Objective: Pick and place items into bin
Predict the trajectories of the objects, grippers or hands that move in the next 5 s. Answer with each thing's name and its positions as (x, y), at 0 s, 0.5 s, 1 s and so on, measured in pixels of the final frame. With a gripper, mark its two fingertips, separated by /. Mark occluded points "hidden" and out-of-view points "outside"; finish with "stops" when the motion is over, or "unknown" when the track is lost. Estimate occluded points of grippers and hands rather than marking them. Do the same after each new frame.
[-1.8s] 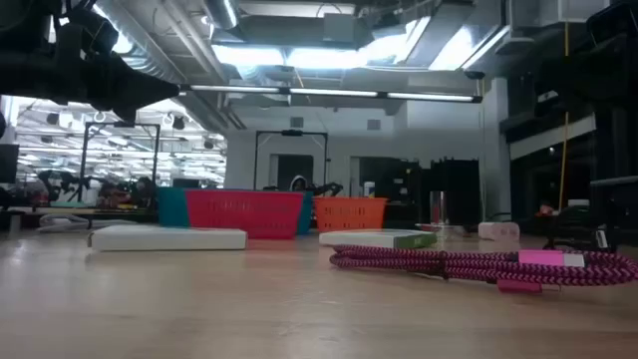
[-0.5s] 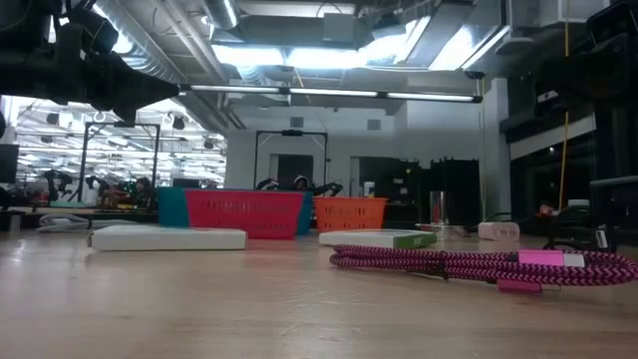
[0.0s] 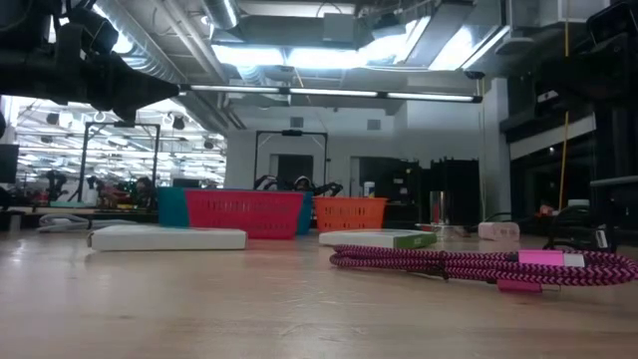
robot's left gripper: (177, 91)/(176, 91) (177, 91)/(176, 91) (177, 91)/(176, 91) (177, 91)/(176, 91) (177, 91)/(176, 91) (176, 89)/(176, 89) (179, 86)/(179, 86) (147, 123)/(147, 123) (122, 151)/(126, 149) (94, 175)/(103, 180) (95, 196)/(101, 203)
robot's right gripper: (539, 69)/(539, 69) (539, 69)/(539, 69) (539, 69)/(539, 70) (539, 69)/(539, 69) (539, 69)/(539, 69) (526, 73)/(526, 73) (501, 71)/(501, 71) (459, 87)/(459, 87) (444, 102)/(442, 106) stops

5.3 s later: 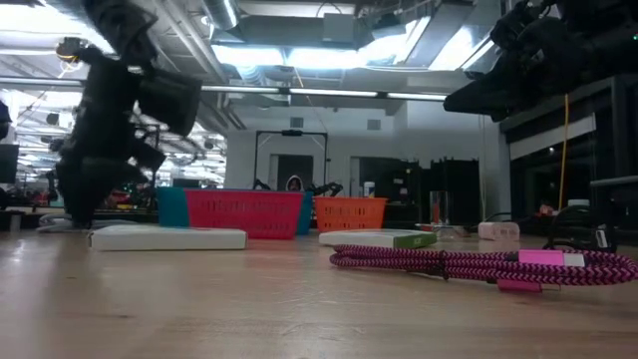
white coiled cable: (88, 223) (91, 223) (99, 201) (154, 129) (204, 72) (234, 76) (257, 113) (257, 151) hidden hidden hidden
robot's left gripper: (69, 222)/(76, 229) (77, 229)/(79, 230) (88, 209)/(88, 209) (157, 120)/(157, 119) (209, 83)/(209, 82) (238, 83)/(238, 82) (255, 135)/(256, 134) (246, 187)/(246, 186) (244, 189)/(245, 187) (250, 119)/(249, 115) (233, 117)/(232, 116)
robot's right gripper: (445, 102)/(443, 106) (445, 101)/(443, 105) (445, 101)/(443, 105) (440, 82)/(438, 87) (440, 74)/(437, 79) (430, 65)/(427, 71) (406, 77)/(405, 81) (405, 81)/(404, 84) (406, 82)/(405, 86) (407, 95)/(408, 98) (429, 116)/(443, 127)

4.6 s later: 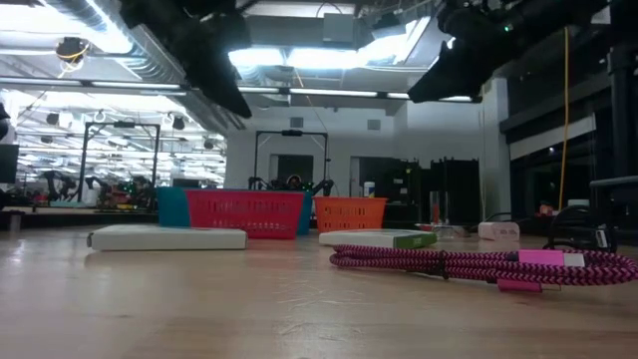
pale pink charger plug: (498, 231) (498, 231) (498, 231) (498, 231) (498, 231) (500, 231) (503, 231) (476, 193) (441, 145) (406, 97) (374, 118)
robot's left gripper: (247, 115)/(246, 112) (233, 116)/(232, 115) stops
robot's right gripper: (410, 96)/(412, 100) (431, 117)/(447, 129) (462, 159)/(486, 162) (478, 198)/(505, 196) (479, 220)/(509, 220) (482, 233)/(513, 234) (484, 237)/(508, 235) (487, 237)/(502, 236) (451, 193)/(462, 196) (396, 84)/(397, 95) (367, 112)/(370, 121)

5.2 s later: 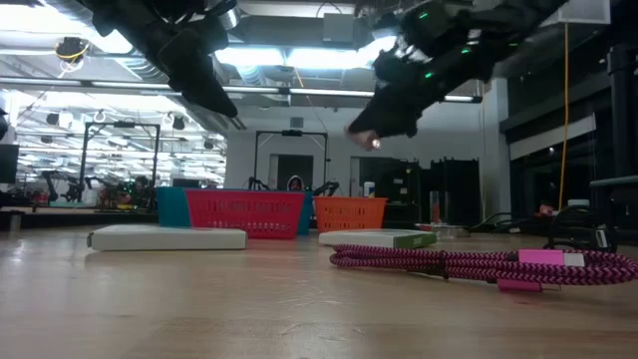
pale pink charger plug: (363, 138) (355, 176) (357, 195) hidden hidden hidden hidden hidden hidden hidden hidden
robot's left gripper: (234, 114)/(234, 112) (234, 115)/(233, 112) (233, 115)/(233, 112) (233, 115)/(233, 112) (213, 99)/(212, 97) (100, 50)/(100, 50) outside outside outside outside outside
robot's right gripper: (351, 133)/(356, 140) (341, 175)/(348, 178) (341, 198)/(348, 199) (343, 197)/(352, 197) (331, 123)/(332, 123) (331, 95)/(331, 95) (333, 99)/(333, 99) (334, 80)/(334, 80) (338, 68)/(337, 69) stops

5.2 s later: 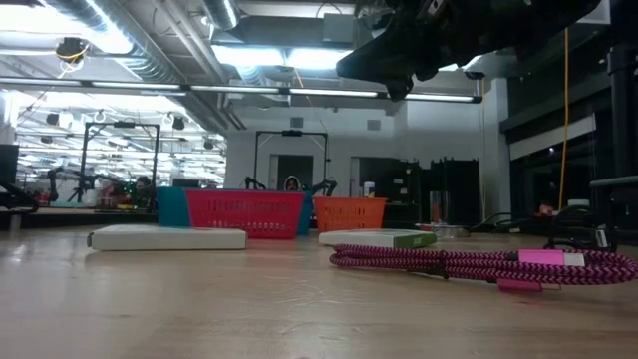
lime green charger plug: hidden (48, 42) (149, 71) (214, 90) (258, 99) (292, 116) (326, 132) (335, 154) (337, 176) (340, 198) hidden
robot's left gripper: outside (73, 62)/(55, 51) (162, 83)/(153, 74) (231, 88)/(223, 80) (271, 108)/(270, 103) (322, 126)/(324, 124) (332, 138)/(334, 137) (340, 167)/(342, 167) (341, 194)/(344, 195) (342, 186)/(344, 188) (324, 89)/(324, 88)
robot's right gripper: (338, 69)/(337, 69) (348, 72)/(348, 73) (352, 69)/(352, 69) (349, 77)/(349, 78) (369, 76)/(369, 76) (383, 89)/(382, 89) (383, 100)/(383, 100) (384, 102)/(384, 102) (385, 104)/(385, 104) (386, 107)/(386, 108) (387, 98)/(386, 99)

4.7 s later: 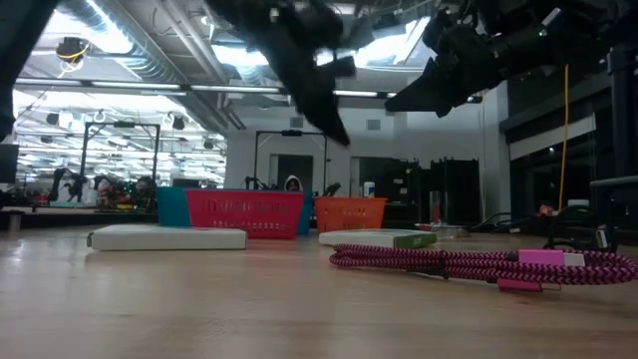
robot's left gripper: (345, 142)/(346, 142) (293, 92)/(293, 92) (199, 125)/(199, 125) (128, 188)/(128, 188) (123, 201)/(123, 201) (119, 222)/(119, 222) (125, 220)/(125, 220) (122, 234)/(121, 234) stops
robot's right gripper: (386, 106)/(386, 106) (387, 84)/(387, 85) (350, 67)/(349, 68) (298, 129)/(298, 129) (290, 137)/(290, 137) (281, 158)/(281, 158) (280, 158)/(281, 158) (266, 137)/(267, 138) (262, 138)/(275, 160) (243, 181)/(266, 206) (217, 222)/(245, 244)

